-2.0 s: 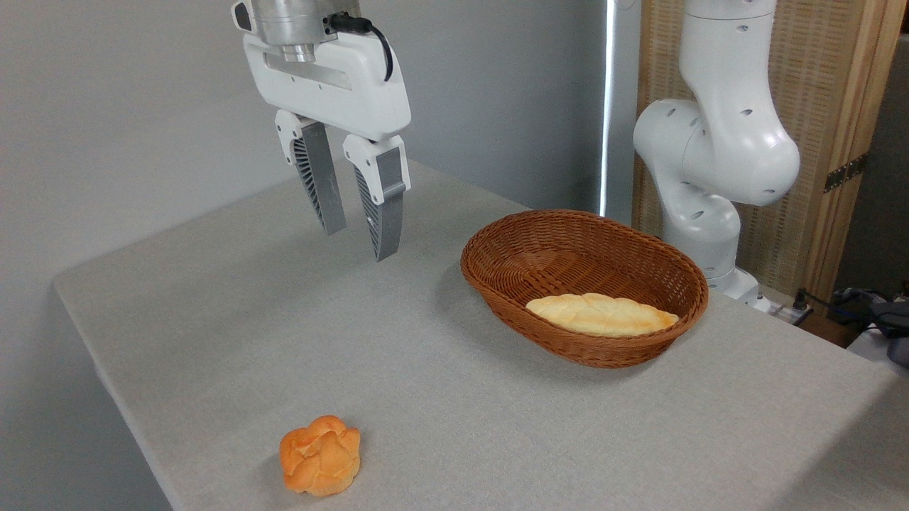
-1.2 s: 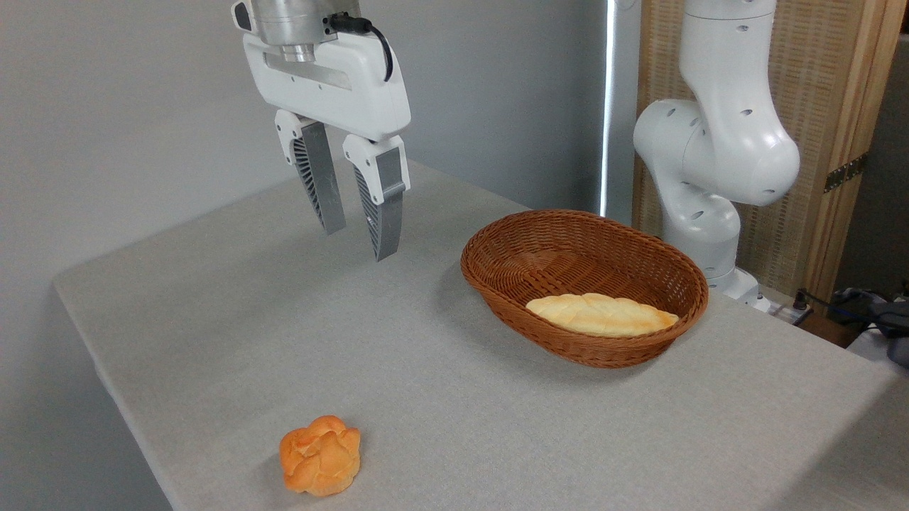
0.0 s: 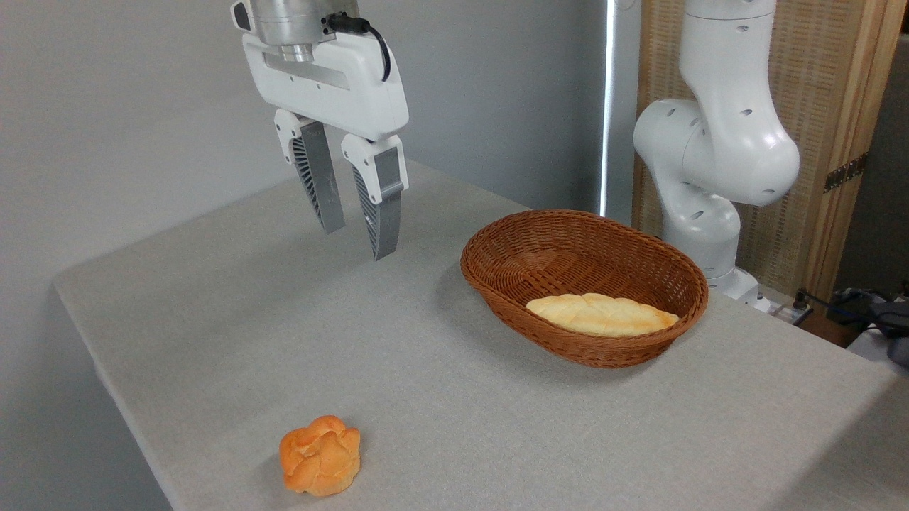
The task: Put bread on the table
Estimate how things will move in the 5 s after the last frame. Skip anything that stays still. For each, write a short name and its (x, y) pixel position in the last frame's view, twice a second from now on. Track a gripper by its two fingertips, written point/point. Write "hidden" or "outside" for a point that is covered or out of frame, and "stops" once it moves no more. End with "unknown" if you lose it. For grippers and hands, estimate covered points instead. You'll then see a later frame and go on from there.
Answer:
robot gripper: (335, 230)/(385, 255) (346, 230)/(396, 255) (358, 230)/(407, 255) (433, 216)/(481, 243) (530, 236)/(573, 266) (578, 265)/(612, 302) (581, 277)/(608, 318) (577, 283)/(597, 325) (584, 294)/(601, 332) (574, 305)/(589, 343) (574, 305)/(588, 342)

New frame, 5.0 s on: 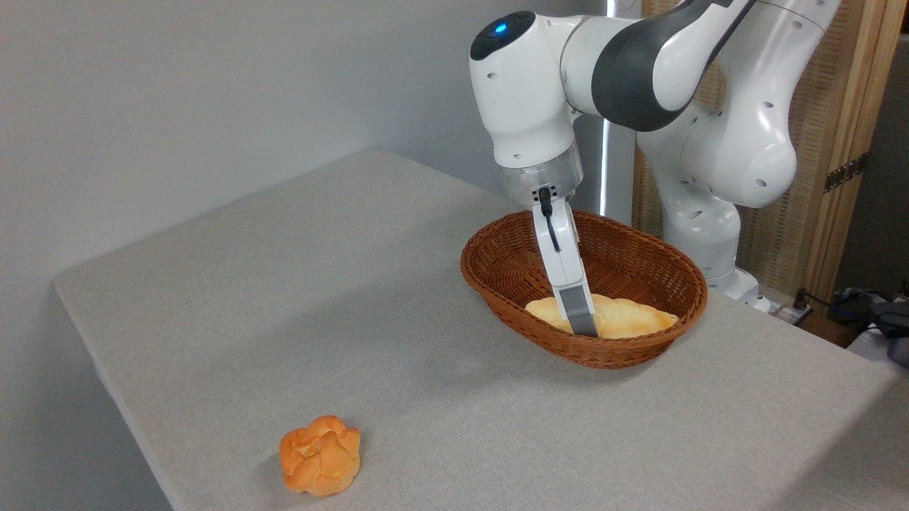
long pale bread loaf: (599, 318) (600, 311) (600, 293) (514, 248) (378, 229) (342, 224) (304, 405) (301, 417) stops
robot gripper: (574, 305)/(588, 342) (577, 303)/(588, 330) (579, 285)/(587, 306) (500, 237)/(509, 258) (361, 218)/(381, 242) (317, 204)/(349, 244) (310, 196)/(355, 246) (307, 197)/(354, 238) (317, 204)/(365, 241) (345, 221)/(392, 247) (342, 225)/(389, 250)

